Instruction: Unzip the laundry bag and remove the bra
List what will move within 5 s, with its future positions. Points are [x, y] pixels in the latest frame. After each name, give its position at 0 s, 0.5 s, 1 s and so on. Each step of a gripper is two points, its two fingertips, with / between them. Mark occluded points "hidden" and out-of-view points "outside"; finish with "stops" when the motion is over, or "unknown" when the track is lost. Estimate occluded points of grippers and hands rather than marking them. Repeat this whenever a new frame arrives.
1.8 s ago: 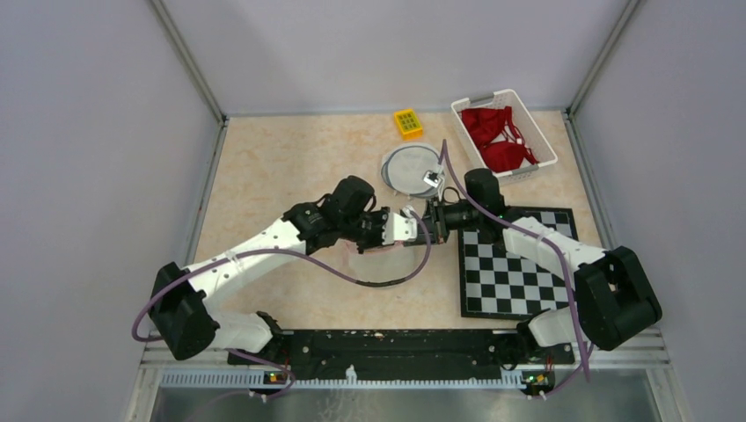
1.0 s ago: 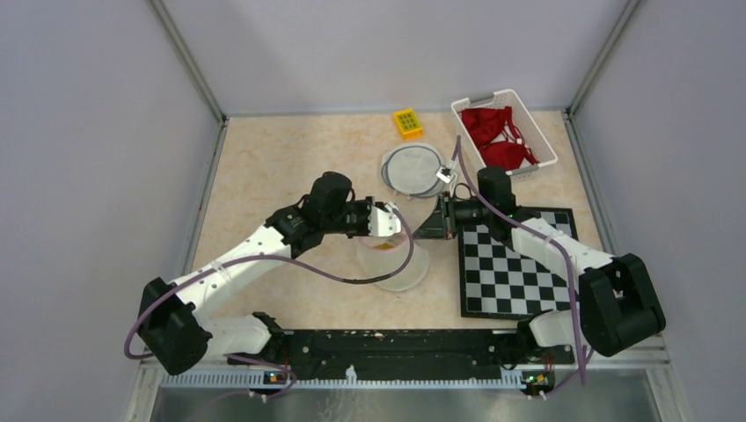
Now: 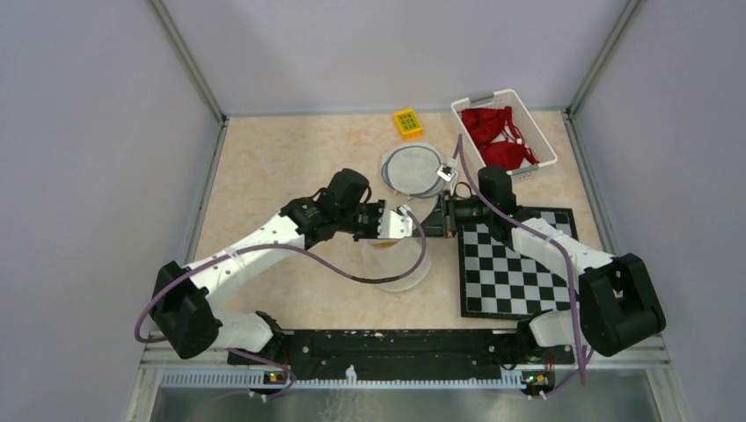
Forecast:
robot's left gripper: [386, 225]/[386, 225] [375, 208]/[376, 211] [402, 220]/[400, 237] [389, 224]/[389, 224] [385, 209]/[385, 225] [405, 217]/[405, 238] [407, 224]/[408, 249] [398, 229]/[398, 229] [374, 213]/[374, 213] [372, 203]/[372, 203] [364, 226]/[364, 226]
robot's right gripper: [413, 232]/[413, 232] [417, 231]/[417, 231] [416, 231]/[416, 231] [417, 232]/[417, 232] [420, 230]/[420, 230] [419, 228]/[419, 228] [419, 227]/[419, 227] [419, 228]/[419, 228] [424, 227]/[424, 227] [417, 212]/[417, 212] [390, 209]/[391, 208]

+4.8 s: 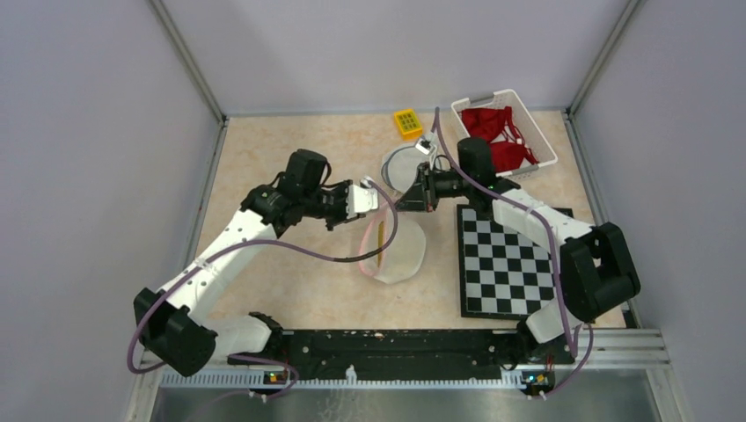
white mesh laundry bag with pink trim: [392, 245] [390, 242] [387, 235] [389, 224] [393, 219] [397, 220] [395, 223] [394, 226] [392, 226] stops
robot's left gripper: [365, 215]/[365, 215] [374, 222]/[374, 222] [381, 212]/[381, 212] [381, 170]/[385, 180] [367, 201]/[372, 215] [391, 245]/[391, 261] [391, 261]/[390, 279] [393, 225]/[396, 240] [379, 241]/[384, 256] [375, 249]/[380, 269] [383, 258]/[383, 259]
robot's right gripper: [393, 207]/[393, 207] [398, 208]/[403, 202] [410, 223]/[416, 216] [411, 225]/[419, 219] [413, 226]/[421, 221] [405, 212]/[411, 208] [410, 252]/[414, 248] [409, 254]/[415, 250] [411, 238]/[418, 233] [422, 252]/[431, 248] [410, 250]/[417, 248]

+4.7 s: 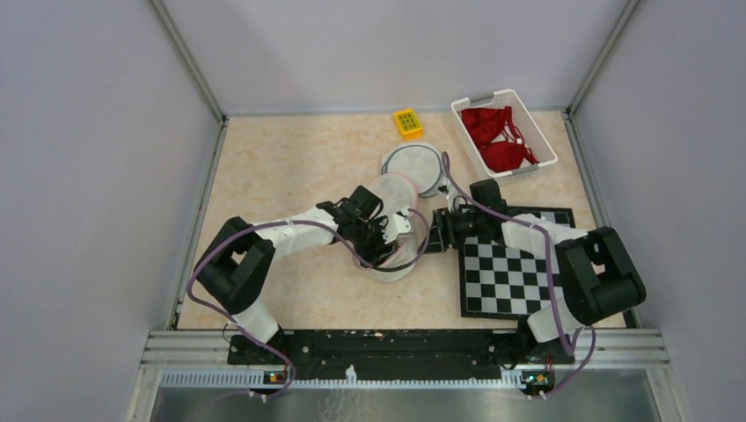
yellow bra: [384, 248] [384, 241] [383, 239] [383, 236] [383, 230] [385, 223] [387, 206] [384, 179] [386, 165] [384, 169] [377, 185]
robot's left gripper: [378, 251]/[382, 266] [384, 257]/[384, 257] [386, 227]/[387, 228] [392, 243]/[395, 268] [397, 255]/[397, 255] [385, 218]/[385, 218] [391, 194]/[391, 194] [385, 152]/[385, 152] [378, 142]/[378, 142] [379, 143]/[380, 144] [380, 146]/[384, 150]
robot's right gripper: [418, 251]/[426, 248] [412, 249]/[414, 248] [414, 249]/[414, 249] [414, 251]/[414, 251] [414, 251]/[414, 251] [415, 254]/[415, 254] [416, 253]/[416, 253] [414, 250]/[416, 248] [409, 202]/[418, 190] [384, 169]/[393, 158] [373, 169]/[373, 169]

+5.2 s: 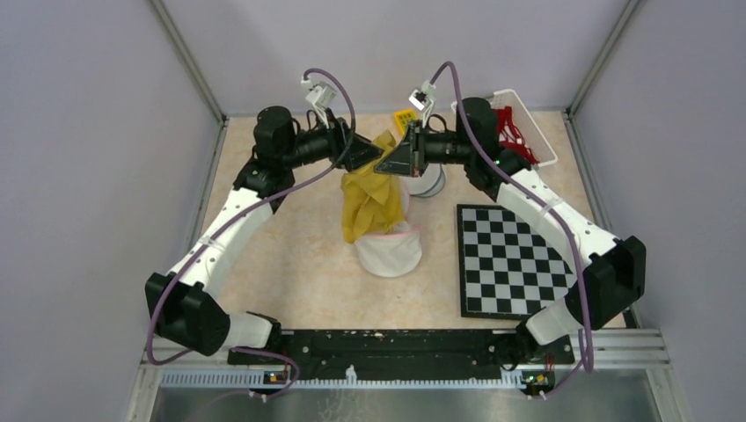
yellow bra: [373, 192] [417, 140] [436, 132] [433, 125] [437, 137] [428, 151] [403, 167] [399, 203] [401, 211] [402, 231] [403, 235]
robot's left gripper: [372, 142]/[384, 150] [346, 143]/[365, 152] [345, 149]/[363, 164] [378, 121]/[394, 151] [404, 121]/[421, 156] [414, 139]/[417, 145] [400, 163]/[400, 163] [397, 199]/[397, 199] [400, 209]/[400, 209] [402, 223]/[402, 223] [402, 223]/[402, 223]
robot's right gripper: [375, 167]/[375, 167] [416, 130]/[416, 130] [451, 101]/[451, 101] [447, 107]/[447, 107] [439, 117]/[439, 117] [429, 130]/[429, 130] [455, 152]/[462, 138] [445, 183]/[453, 149] [425, 208]/[428, 172] [413, 203]/[418, 165] [414, 203]/[414, 195]

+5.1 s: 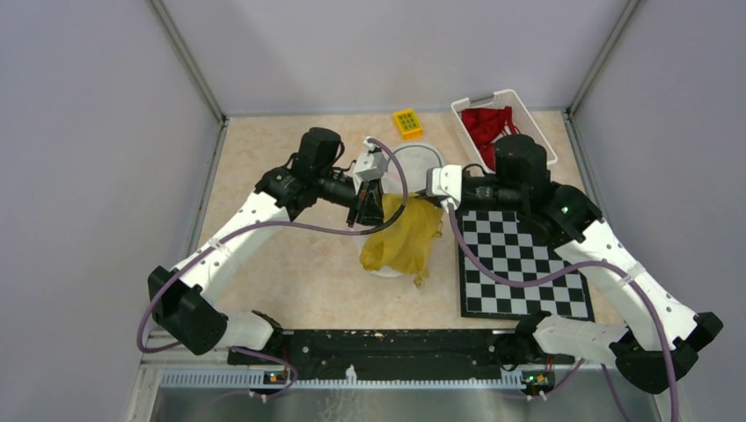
yellow bra: [403, 237] [402, 223] [412, 195] [436, 147] [460, 107] [492, 70] [488, 105] [488, 120] [493, 127] [496, 134] [497, 142]
robot's left gripper: [401, 225]/[401, 225] [402, 211]/[398, 232] [349, 179]/[358, 208] [335, 190]/[347, 209] [342, 193]/[352, 207] stops
robot's right gripper: [415, 195]/[415, 194] [419, 182]/[419, 182] [434, 151]/[434, 151] [460, 111]/[460, 111] [487, 61]/[487, 61] [515, 31]/[515, 31] [502, 81]/[502, 81] [505, 92]/[505, 92] [509, 135]/[509, 135] [510, 150]/[510, 150] [517, 153]/[519, 136]

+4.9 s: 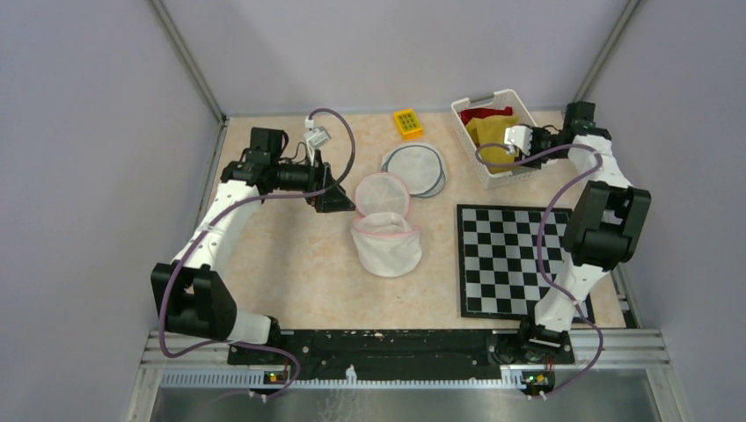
yellow bra: [497, 141] [500, 143] [500, 144] [502, 146] [503, 148] [504, 144] [509, 133] [506, 136] stops
robot's left gripper: [346, 193]/[355, 205] [347, 195]/[355, 207] [347, 198]/[355, 210] [347, 199]/[355, 211] [347, 200]/[355, 211] [347, 201]/[355, 213] [347, 202]/[355, 213] [346, 202]/[354, 213] [343, 199]/[352, 215] [346, 183]/[356, 200] [357, 174]/[367, 185]
robot's right gripper: [514, 159]/[516, 143] [519, 101]/[525, 91] [485, 106]/[495, 99] [485, 136]/[497, 126] [483, 153]/[490, 148] [495, 137]/[495, 137] [498, 114]/[503, 112] [495, 127]/[510, 120] [494, 112]/[510, 107] [468, 130]/[481, 123] [467, 188]/[480, 184]

